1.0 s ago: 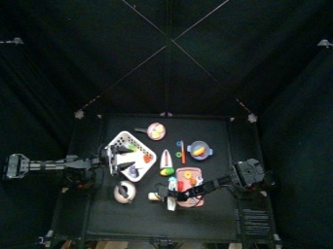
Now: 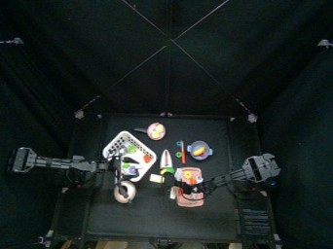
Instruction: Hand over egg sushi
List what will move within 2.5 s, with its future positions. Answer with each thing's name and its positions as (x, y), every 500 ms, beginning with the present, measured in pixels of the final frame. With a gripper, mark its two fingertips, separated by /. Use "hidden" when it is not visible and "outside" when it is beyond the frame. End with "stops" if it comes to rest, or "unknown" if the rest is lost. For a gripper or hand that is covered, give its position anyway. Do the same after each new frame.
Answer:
robot's left gripper: (139, 164)/(138, 177) (148, 167)/(146, 180) (153, 169)/(151, 182) (155, 170)/(153, 183) stops
robot's right gripper: (159, 185)/(162, 175) (159, 183)/(162, 173) (159, 181)/(162, 172) (159, 181)/(162, 171) (159, 181)/(162, 171) (161, 178)/(165, 169)

